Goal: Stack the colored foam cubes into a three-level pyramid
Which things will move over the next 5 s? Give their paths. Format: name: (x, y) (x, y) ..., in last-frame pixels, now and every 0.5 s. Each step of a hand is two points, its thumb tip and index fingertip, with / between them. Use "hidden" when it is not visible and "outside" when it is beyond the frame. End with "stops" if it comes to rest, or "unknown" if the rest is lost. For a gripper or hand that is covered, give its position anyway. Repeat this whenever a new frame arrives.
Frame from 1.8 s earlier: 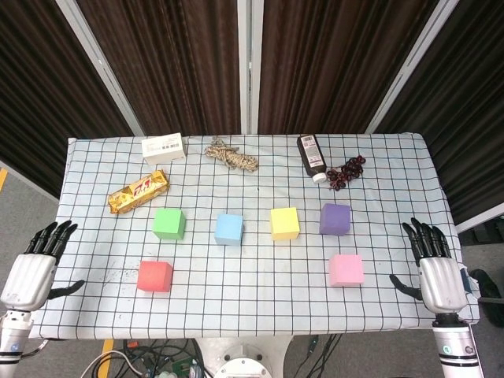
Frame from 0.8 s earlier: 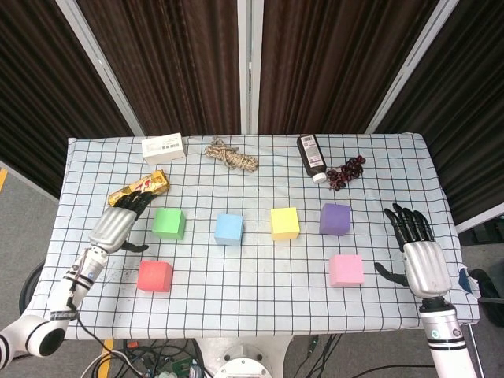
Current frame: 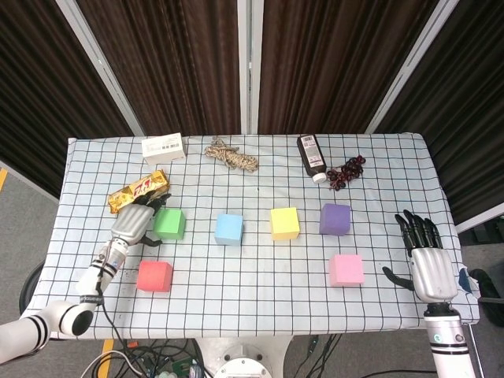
green foam cube: (169, 224) (180, 223) (194, 227) (202, 228) (206, 228) stops
left robot hand: (161, 243)/(170, 195) (176, 236)/(180, 192) (191, 239)/(194, 196) (199, 240)/(203, 197) (202, 240)/(207, 198) (202, 241)/(207, 198) (203, 242)/(208, 200) (205, 243)/(210, 200) (205, 243)/(212, 197) (208, 244)/(215, 197) (210, 244)/(217, 198)
right robot hand: (383, 268)/(395, 215) (389, 268)/(403, 215) (390, 267)/(404, 214) (391, 268)/(404, 215) (391, 269)/(404, 216) (392, 269)/(404, 217) stops

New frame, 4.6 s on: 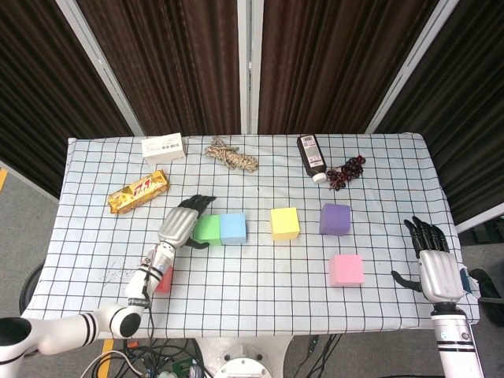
yellow foam cube: (285, 223) (285, 223) (285, 223) (285, 223) (285, 223) (285, 223) (285, 223) (281, 221) (273, 224) (263, 227) (258, 227)
left robot hand: (209, 244)/(216, 198) (210, 244)/(217, 198) (201, 244)/(208, 196) (165, 241)/(168, 191) (131, 241)/(127, 190) (121, 241)/(114, 190) (119, 241)/(111, 190) (119, 241)/(111, 190) (118, 241)/(109, 190) (115, 241)/(106, 190) (113, 241)/(104, 191)
right robot hand: (392, 272)/(405, 220) (393, 272)/(406, 221) (393, 271)/(405, 219) (373, 257)/(376, 203) (327, 240)/(317, 188) (300, 243)/(280, 195) (292, 243)/(272, 197) (284, 237)/(266, 191) (275, 238)/(255, 191) (265, 240)/(245, 194) (259, 240)/(240, 193)

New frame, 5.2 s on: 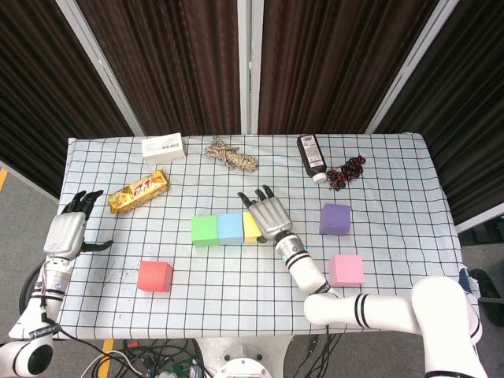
pink foam cube: (346, 270) (346, 270) (346, 270) (346, 270) (346, 270) (346, 270) (346, 270) (346, 270) (346, 270) (344, 265) (331, 238)
left robot hand: (113, 242)/(103, 191) (113, 241)/(103, 191) (111, 241)/(102, 191) (111, 241)/(102, 191) (106, 242)/(95, 191) (108, 246)/(98, 195) (109, 250)/(99, 199) (112, 252)/(103, 201) stops
right robot hand: (257, 239)/(239, 193) (256, 239)/(237, 194) (255, 240)/(235, 195) (254, 240)/(235, 195) (276, 228)/(261, 176) (330, 226)/(319, 174) (335, 234)/(326, 183) (346, 256)/(328, 204) (358, 284)/(336, 234) (350, 282)/(330, 232) (339, 256)/(320, 200)

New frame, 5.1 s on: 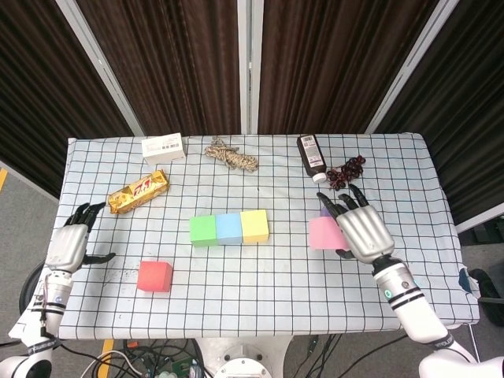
pink foam cube: (328, 233) (271, 223) (244, 218) (243, 217) (241, 218) (240, 219) stops
left robot hand: (115, 254)/(106, 203) (111, 256)/(101, 205) (109, 257)/(97, 206) (108, 257)/(97, 206) (106, 256)/(94, 205) stops
right robot hand: (336, 251)/(318, 194) (280, 238)/(253, 184) (252, 231)/(223, 183) (249, 230)/(221, 183) (246, 231)/(220, 184) (244, 231)/(218, 184) stops

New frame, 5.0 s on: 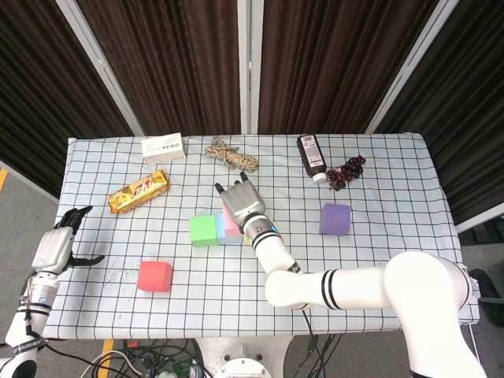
red foam cube: (155, 276) (155, 276) (155, 276) (155, 276) (155, 276) (155, 275) (154, 273) (144, 253) (167, 238) (184, 229) (196, 223)
left robot hand: (104, 257)/(91, 206) (104, 257)/(91, 206) (105, 258)/(94, 208) (113, 267)/(106, 216) (132, 289)/(133, 237) (144, 293)/(146, 243) (149, 288)/(150, 239) (142, 268)/(137, 221) (165, 253)/(160, 205) (183, 245)/(177, 198) (196, 238)/(187, 193)
right robot hand: (241, 232)/(216, 184) (241, 232)/(216, 185) (241, 233)/(217, 185) (244, 224)/(221, 170) (270, 210)/(254, 153) (288, 210)/(275, 153) (302, 210)/(292, 152) (334, 223)/(331, 162) (351, 231)/(352, 167) (353, 234)/(355, 170) (353, 235)/(354, 172)

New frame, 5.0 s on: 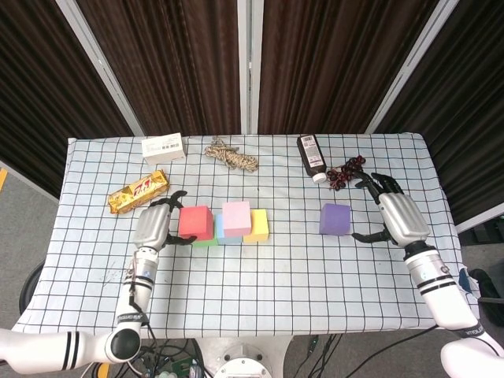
red foam cube: (196, 223) (201, 222) (204, 220) stops
left robot hand: (196, 238)/(187, 193) (201, 236)/(193, 191) (204, 234)/(196, 190) (205, 235)/(197, 191) (206, 235)/(197, 190) (206, 235)/(198, 190) (205, 235)/(198, 187) (157, 241)/(147, 192) (110, 250)/(99, 201) (95, 267)/(87, 216) (95, 271)/(88, 220)
right robot hand: (353, 235)/(354, 172) (354, 235)/(357, 172) (356, 235)/(359, 173) (356, 235)/(360, 173) (357, 235)/(360, 173) (358, 235)/(361, 173) (358, 235)/(361, 174) (320, 232)/(315, 169) (241, 242)/(221, 186) (219, 245)/(200, 192) (211, 242)/(194, 189)

